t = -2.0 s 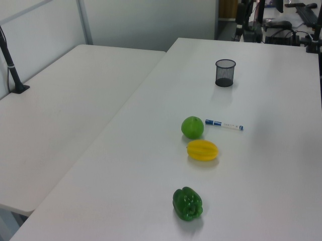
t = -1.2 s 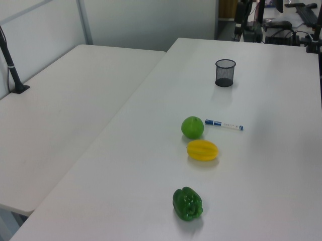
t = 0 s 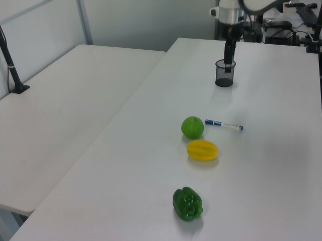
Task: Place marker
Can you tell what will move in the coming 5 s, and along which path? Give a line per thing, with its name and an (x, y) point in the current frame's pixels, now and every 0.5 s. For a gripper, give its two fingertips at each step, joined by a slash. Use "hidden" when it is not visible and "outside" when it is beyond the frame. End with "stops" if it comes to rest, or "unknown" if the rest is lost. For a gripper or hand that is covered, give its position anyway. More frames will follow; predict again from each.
blue and white marker: (224, 125) (224, 125) (224, 125) (224, 125) (224, 125) (225, 120) (225, 102) (227, 66) (228, 43) (227, 35) (228, 40)
gripper: (230, 62)/(228, 72) (222, 82)/(218, 93) (221, 98)/(218, 110) (217, 111)/(214, 123) (215, 120)/(214, 126) (215, 122)/(214, 124) (216, 102)/(216, 105) (217, 60)/(216, 62) (220, 41)/(219, 42) (218, 28)/(217, 29) (222, 34)/(220, 35)

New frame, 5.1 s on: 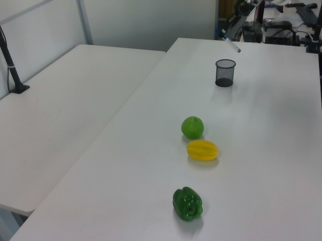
blue and white marker: (228, 41) (223, 48) (221, 53) (220, 59) (223, 67) stops
gripper: (221, 36)/(220, 37) (218, 42)/(216, 43) (216, 48)/(215, 49) (213, 52)/(212, 53) (215, 51)/(211, 53) (216, 48)/(211, 52) (225, 41)/(221, 45) (245, 24)/(238, 25) (256, 14)/(247, 16) (254, 16)/(246, 22) (248, 24)/(244, 31)

